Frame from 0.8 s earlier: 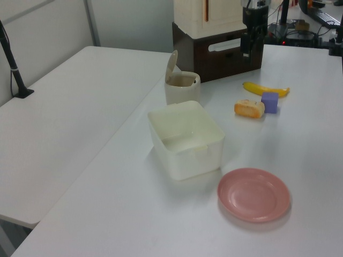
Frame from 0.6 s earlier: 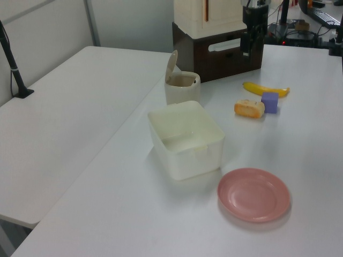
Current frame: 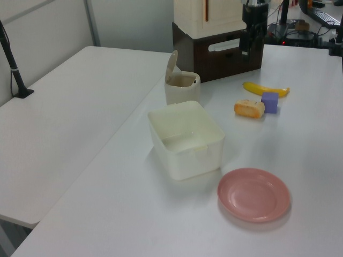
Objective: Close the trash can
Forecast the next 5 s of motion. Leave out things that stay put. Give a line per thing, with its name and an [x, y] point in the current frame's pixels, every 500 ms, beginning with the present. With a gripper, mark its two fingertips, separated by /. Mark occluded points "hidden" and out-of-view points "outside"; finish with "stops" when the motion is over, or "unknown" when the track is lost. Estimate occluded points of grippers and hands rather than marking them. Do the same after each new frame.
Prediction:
gripper: [258, 51]/[246, 61] [258, 51]/[247, 61] [256, 55]/[248, 62] [251, 59]/[250, 60] [232, 57]/[232, 57] [191, 53]/[191, 53] [172, 39]/[172, 39] [169, 52]/[169, 52] [184, 67]/[184, 67] [189, 79]/[189, 79] [194, 66]/[194, 67]

